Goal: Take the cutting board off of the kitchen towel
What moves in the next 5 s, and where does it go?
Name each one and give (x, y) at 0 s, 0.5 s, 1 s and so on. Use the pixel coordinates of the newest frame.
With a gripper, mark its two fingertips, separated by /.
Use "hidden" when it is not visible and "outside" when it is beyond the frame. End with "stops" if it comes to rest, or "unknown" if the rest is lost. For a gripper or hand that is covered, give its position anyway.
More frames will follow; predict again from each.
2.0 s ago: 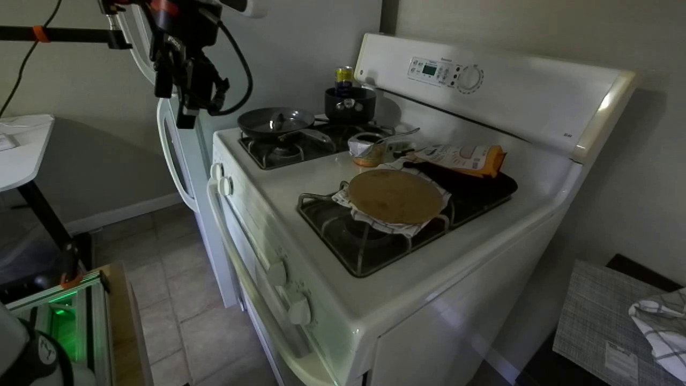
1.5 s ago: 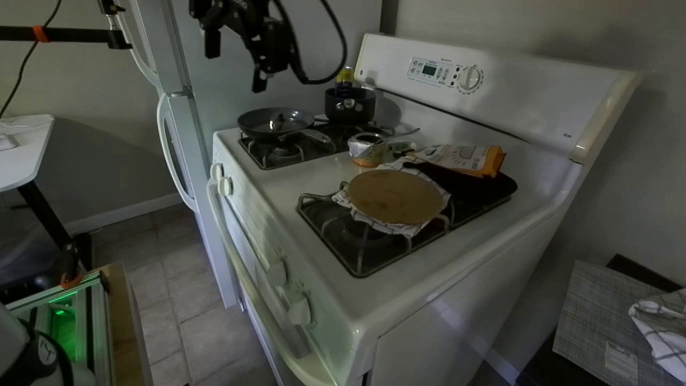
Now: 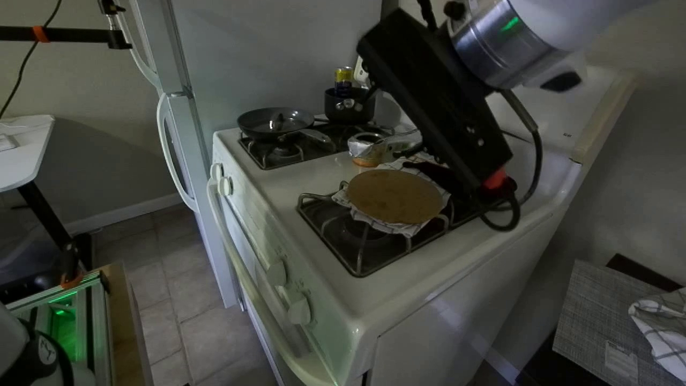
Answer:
gripper: (407, 151)/(367, 102) (416, 168)/(379, 120) (445, 230)/(410, 183) (439, 236)/(408, 193) (435, 226)/(406, 185) (427, 221)/(404, 186) (432, 222)/(409, 185) (436, 228)/(415, 191) (436, 227)/(416, 190) (427, 215)/(408, 178) (429, 209)/(410, 170)

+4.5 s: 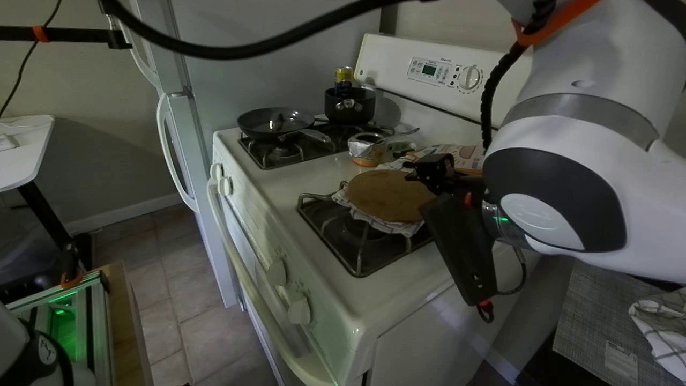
round wooden cutting board: (393, 195) (392, 193) (389, 191) (385, 189) (381, 189) (376, 188) (372, 184) (375, 177) (387, 153) (399, 122) (418, 111)
gripper: (427, 216)/(409, 179) (429, 210)/(409, 170) (432, 201)/(411, 160) (419, 201)/(402, 166) (411, 203)/(396, 170) (406, 209)/(390, 174) (389, 202)/(379, 180) (384, 185)/(381, 179) (395, 136)/(395, 136) (409, 94)/(409, 94) (420, 84)/(420, 84)

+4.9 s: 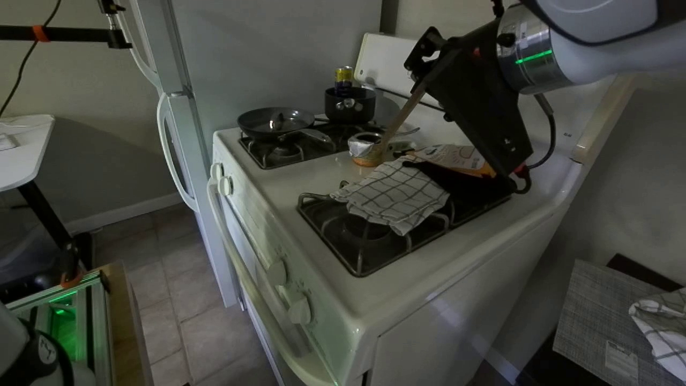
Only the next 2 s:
round wooden cutting board: (405, 113) (454, 108) (454, 118) (461, 132) (451, 143)
gripper: (411, 90)/(411, 90) (462, 89)/(462, 89) (456, 109)/(456, 109) (463, 125)/(463, 125) (463, 138)/(463, 135)

